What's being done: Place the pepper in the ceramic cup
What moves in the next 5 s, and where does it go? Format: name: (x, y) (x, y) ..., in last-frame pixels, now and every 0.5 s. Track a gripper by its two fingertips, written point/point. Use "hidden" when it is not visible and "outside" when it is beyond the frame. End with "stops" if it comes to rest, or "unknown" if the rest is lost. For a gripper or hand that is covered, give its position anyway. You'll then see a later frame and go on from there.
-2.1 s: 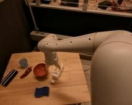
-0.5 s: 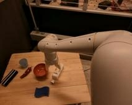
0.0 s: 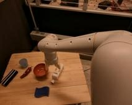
robot's right gripper: (46, 69)/(59, 68) (38, 67)/(51, 64) (28, 67)/(42, 63) (17, 69)/(30, 64) (15, 69)/(28, 66) (19, 70)/(32, 67) (21, 71)/(33, 68) (20, 71)/(32, 69) (20, 71)/(32, 69) (22, 69)/(33, 68) (23, 69)/(34, 68)

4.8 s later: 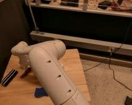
red chili pepper: (26, 73) (26, 73) (26, 73) (27, 73) (28, 73) (28, 73) (28, 74) (28, 74) (29, 75) (29, 76) (29, 77)
robot's right gripper: (23, 69)/(34, 68) (23, 70)/(34, 69) (23, 71)/(34, 69) (25, 70)/(33, 70) (25, 70)/(33, 69) (25, 70)/(33, 69) (25, 70)/(33, 69) (24, 71)/(32, 70) (24, 71)/(33, 70) (21, 72)/(35, 69) (21, 72)/(35, 70)

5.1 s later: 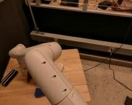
red chili pepper: (29, 77) (29, 77) (30, 76) (30, 76) (30, 76) (30, 75) (29, 73) (24, 71) (20, 62) (18, 56) (18, 53)
robot's right gripper: (21, 73)/(35, 70) (25, 73)/(32, 71) (26, 73)/(31, 71) (27, 72)/(32, 71) (26, 72)/(32, 70) (26, 71)/(32, 70) (25, 70)/(30, 69) (20, 66)/(26, 66) (14, 58)/(20, 58) (13, 49)/(20, 49) (13, 46)/(20, 46)

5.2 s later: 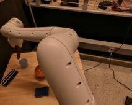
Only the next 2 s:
red chili pepper: (18, 52) (17, 54) (19, 54) (21, 52) (22, 51)
robot's right gripper: (13, 46)/(20, 46) (12, 48)/(19, 48) (13, 48)/(20, 48) (18, 45)/(24, 45) (18, 46)/(24, 46)

